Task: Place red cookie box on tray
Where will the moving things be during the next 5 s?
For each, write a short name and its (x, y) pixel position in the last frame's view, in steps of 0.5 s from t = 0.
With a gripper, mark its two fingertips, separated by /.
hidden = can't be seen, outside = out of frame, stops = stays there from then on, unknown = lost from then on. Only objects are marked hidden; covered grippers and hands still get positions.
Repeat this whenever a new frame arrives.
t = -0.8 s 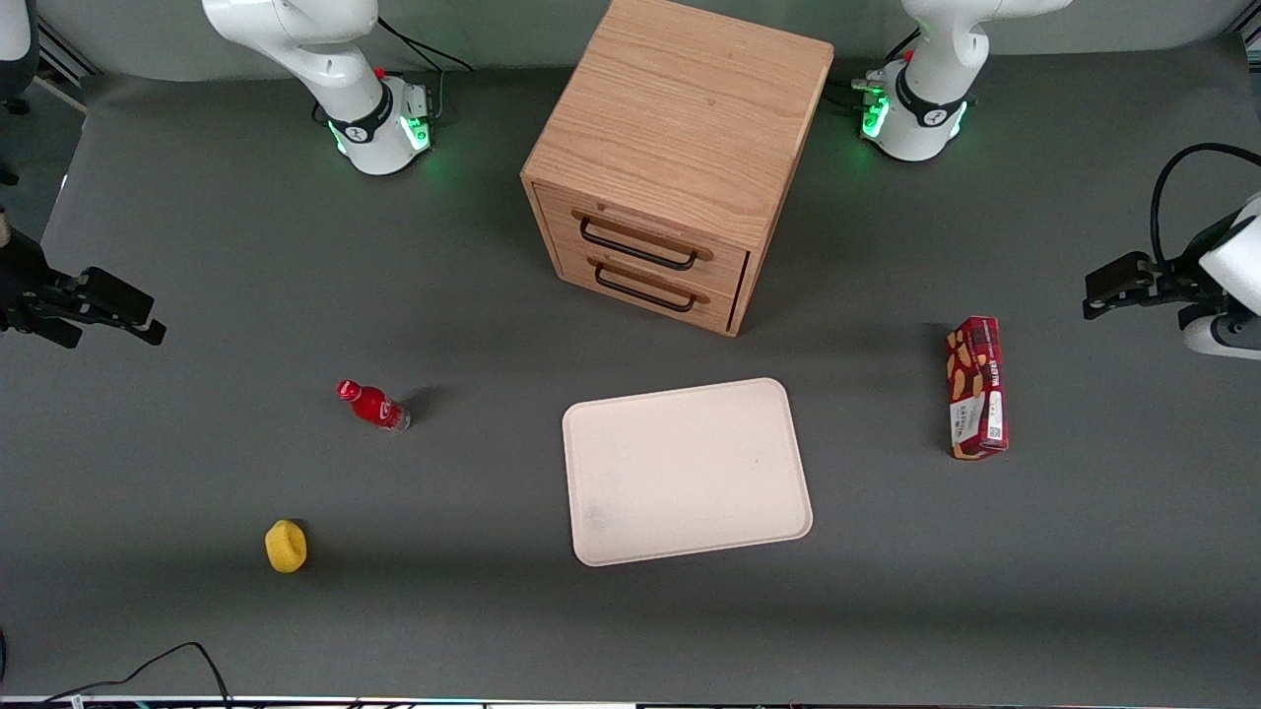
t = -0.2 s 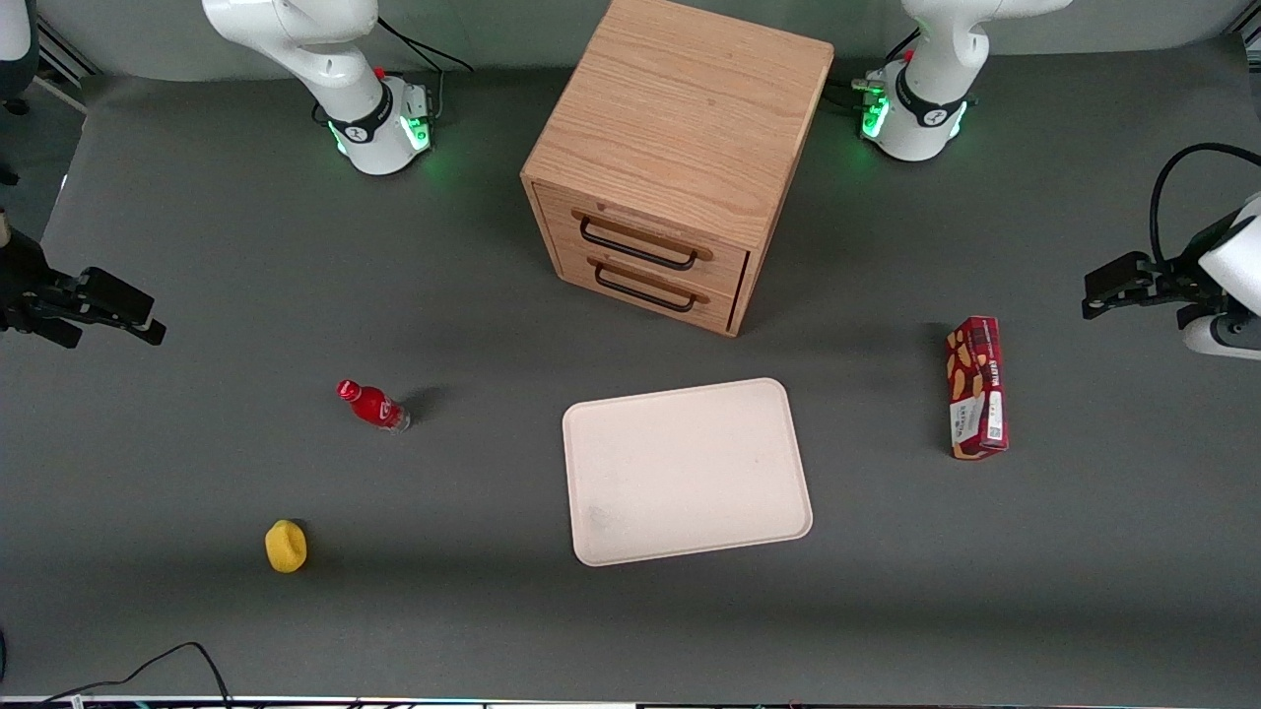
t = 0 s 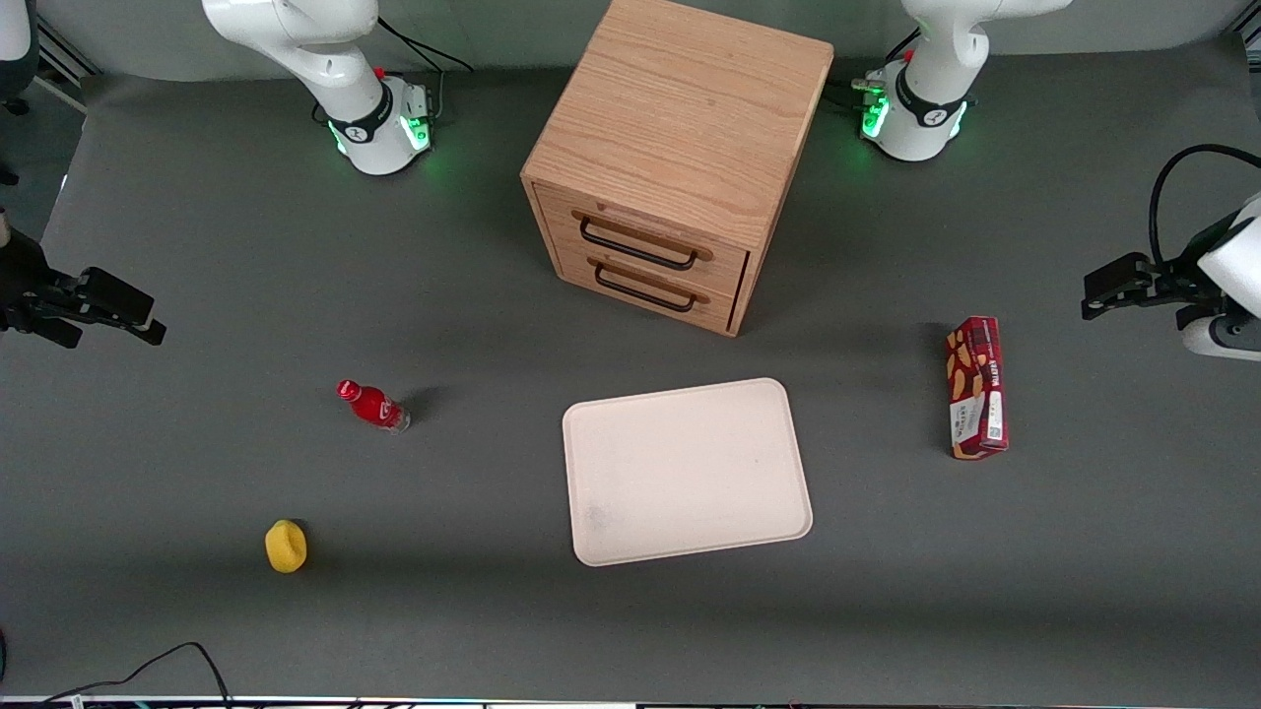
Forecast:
red cookie box: (975, 388) (975, 388) (975, 388) (975, 388) (975, 388) (975, 389) (973, 398) (904, 425) (812, 447) (787, 451) (784, 451)
gripper: (1087, 313)/(1174, 322) (1081, 318)/(1167, 328) (1049, 342)/(1127, 351) (991, 404)/(1052, 410) (965, 397)/(1020, 402) (965, 388)/(1000, 391) (984, 389)/(988, 390) (913, 441)/(917, 441) (812, 445)/(816, 445) (786, 459)/(790, 459) (779, 455)/(785, 454)

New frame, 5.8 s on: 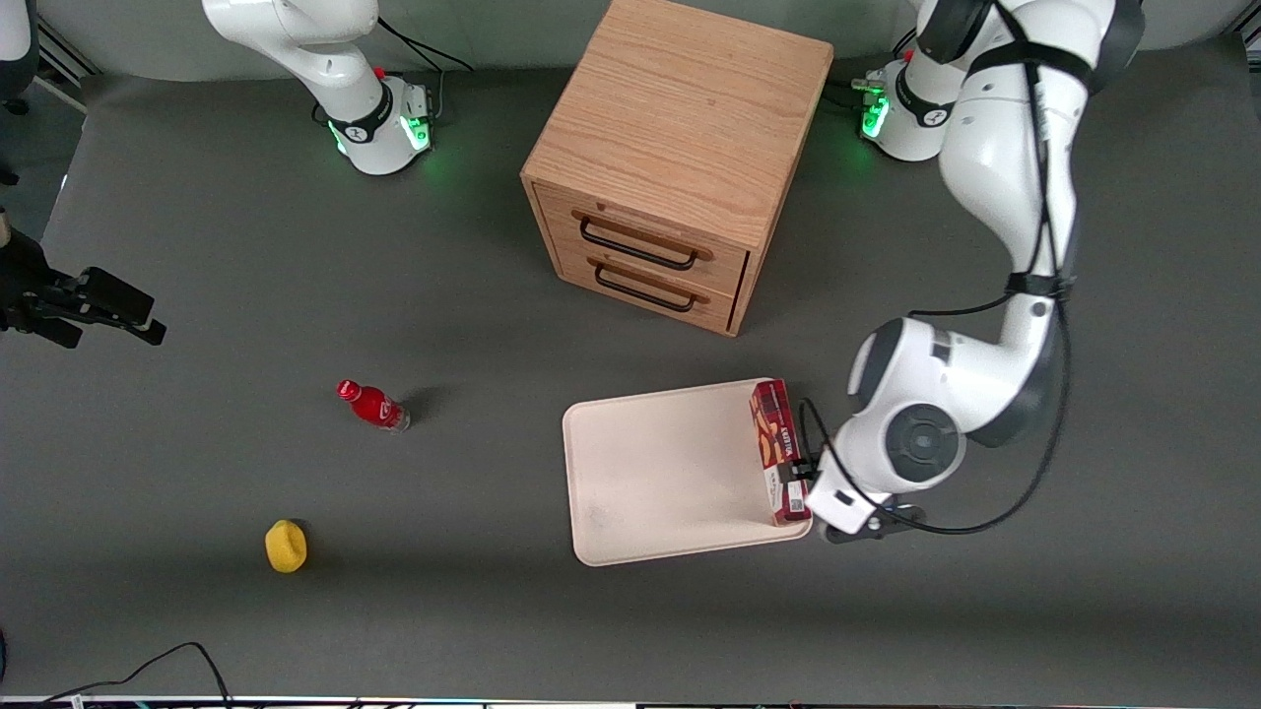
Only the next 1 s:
gripper: (796, 471)/(853, 459) (926, 424)/(995, 420) (1059, 375)/(1134, 377)

